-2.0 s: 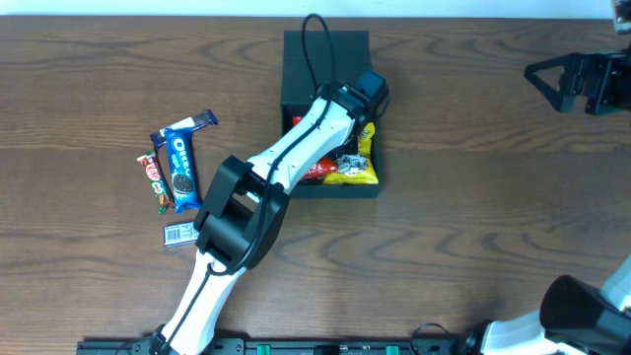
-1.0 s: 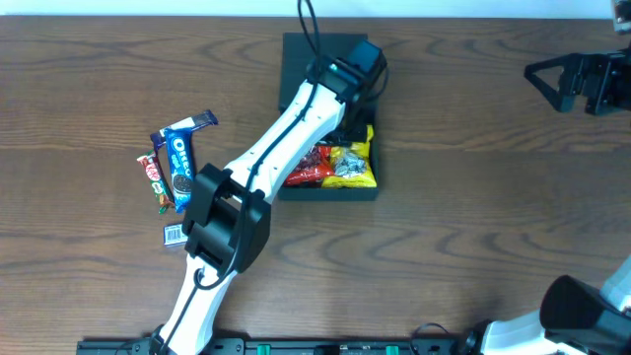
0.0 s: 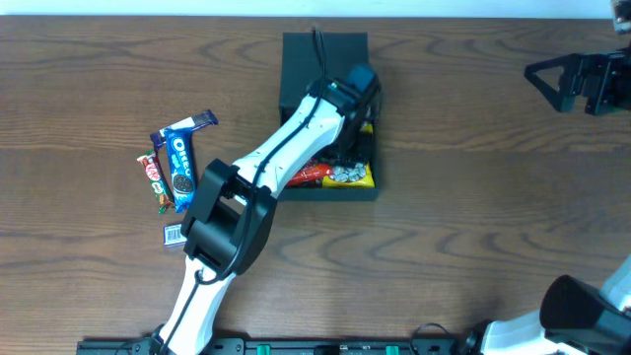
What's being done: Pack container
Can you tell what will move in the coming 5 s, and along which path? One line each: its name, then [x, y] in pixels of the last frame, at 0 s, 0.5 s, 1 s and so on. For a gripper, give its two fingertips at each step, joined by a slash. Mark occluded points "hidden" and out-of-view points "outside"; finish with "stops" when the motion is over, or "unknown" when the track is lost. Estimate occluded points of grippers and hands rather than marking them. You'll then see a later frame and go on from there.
blue Oreo pack: [181, 170] [181, 170] [181, 170] [182, 170] [183, 170] [183, 170] [186, 170] [199, 136] [289, 129] [305, 143] [299, 149]
robot's left gripper: [350, 158]/[351, 158] [231, 100]/[232, 100] [190, 161]/[190, 161] [153, 157]/[190, 143] [159, 170]/[195, 157] [170, 176]/[194, 169] [173, 175]/[190, 170] [179, 137]/[197, 131] [298, 111]/[317, 112] [295, 132]/[313, 133] [286, 144]/[304, 144]

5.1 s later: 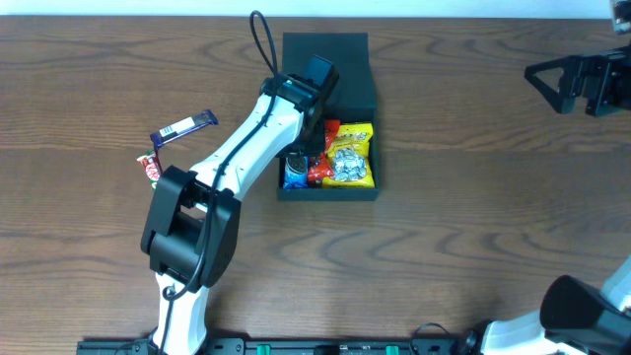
robot's left gripper: [287, 146]/[305, 145] [281, 142]/[309, 139] [302, 92]/[311, 91] [317, 110]/[318, 110] [306, 112]/[307, 112] [301, 112]/[302, 112] [289, 91]/[290, 91] [285, 107]/[286, 107] [284, 109]/[285, 108] [276, 143]/[278, 143] [282, 167]/[283, 167]

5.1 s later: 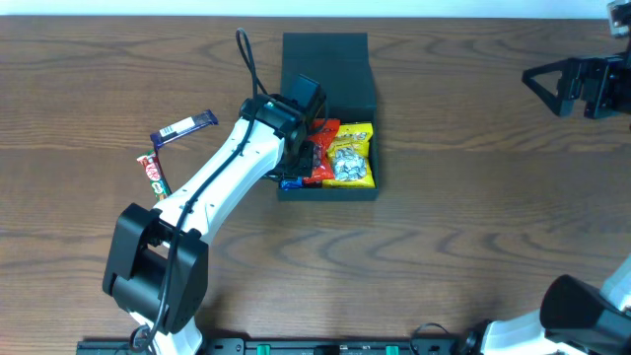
robot's left gripper: [283, 167]/[284, 167] [286, 173]/[287, 173] [270, 157]/[271, 157] [157, 149]/[162, 146] [138, 117]/[176, 109] [162, 138]/[190, 129] [174, 109]/[177, 97] [179, 95]/[181, 81] [191, 114]/[192, 101] [178, 131]/[177, 110] [177, 144]/[174, 114]

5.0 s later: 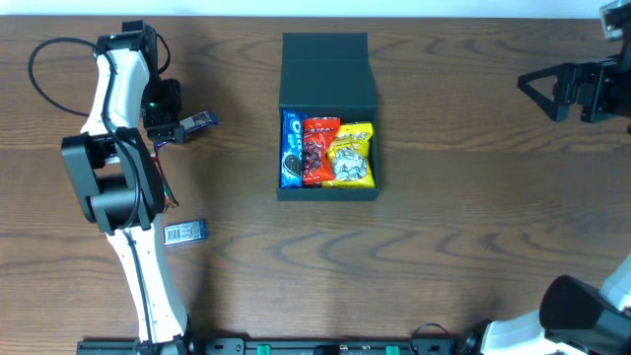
dark purple chocolate bar: [183, 128] [183, 128] [186, 135] [203, 116] [255, 93] [302, 119] [308, 145] [310, 155] stops
robot's left gripper: [177, 144]/[174, 114] [179, 147]/[178, 125] [179, 141]/[179, 133] [190, 129]/[193, 122] [256, 74]/[265, 71] [296, 113]/[306, 114] [302, 137]/[312, 138] [300, 144]/[318, 145] [276, 109]/[294, 109] [153, 123]/[156, 122] [116, 203]/[142, 187]
robot's right gripper: [519, 81]/[563, 72] [519, 81]/[564, 72] [520, 80]/[564, 71] [521, 78]/[566, 68] [521, 78]/[566, 68] [521, 77]/[566, 67] [521, 77]/[566, 67] [521, 76]/[566, 67] [522, 76]/[566, 67] [523, 73]/[568, 64] [524, 68]/[570, 58]

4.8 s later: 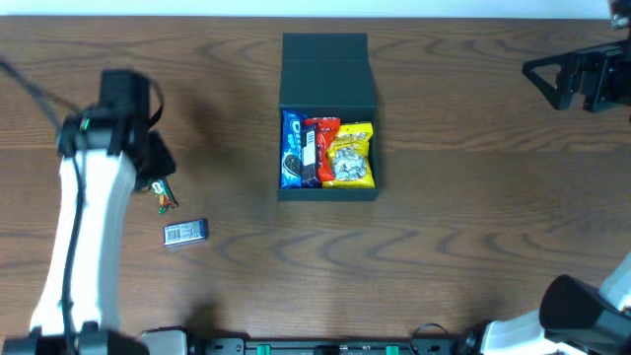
red and green KitKat bar: [157, 181] [157, 181] [157, 181] [160, 178] [162, 175] [163, 173] [231, 150] [322, 124] [326, 136] [330, 142] [334, 144]
robot's left gripper: [121, 182]/[148, 167] [121, 200]/[148, 183] [148, 189]/[171, 174] [152, 184]/[169, 173] [154, 182]/[166, 175] [156, 180]/[163, 176] [196, 109]/[204, 106] [317, 112]/[326, 113] [322, 132]/[330, 131] [318, 141]/[328, 140] [316, 133]/[336, 132]
robot's right gripper: [525, 67]/[571, 56] [522, 73]/[567, 63] [519, 78]/[564, 71] [519, 78]/[563, 71] [519, 77]/[563, 72] [520, 77]/[563, 72] [526, 62]/[571, 59] [538, 52]/[586, 49] stops

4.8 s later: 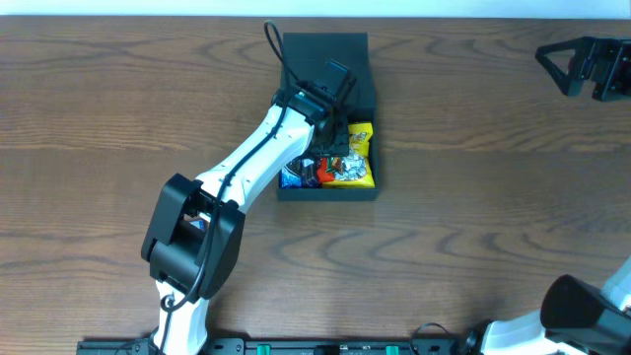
robot's left gripper: [314, 144]/[338, 142] [271, 123]/[294, 121] [177, 188]/[204, 179] [186, 242]/[208, 202] [187, 250]/[195, 208] [189, 257]/[196, 214] [183, 257]/[187, 224] [184, 250]/[188, 229] [184, 245]/[188, 230] [178, 177]/[189, 165] [257, 65]/[275, 62]
robot's right gripper: [538, 52]/[585, 49] [538, 52]/[586, 49] [542, 45]/[591, 38] stops

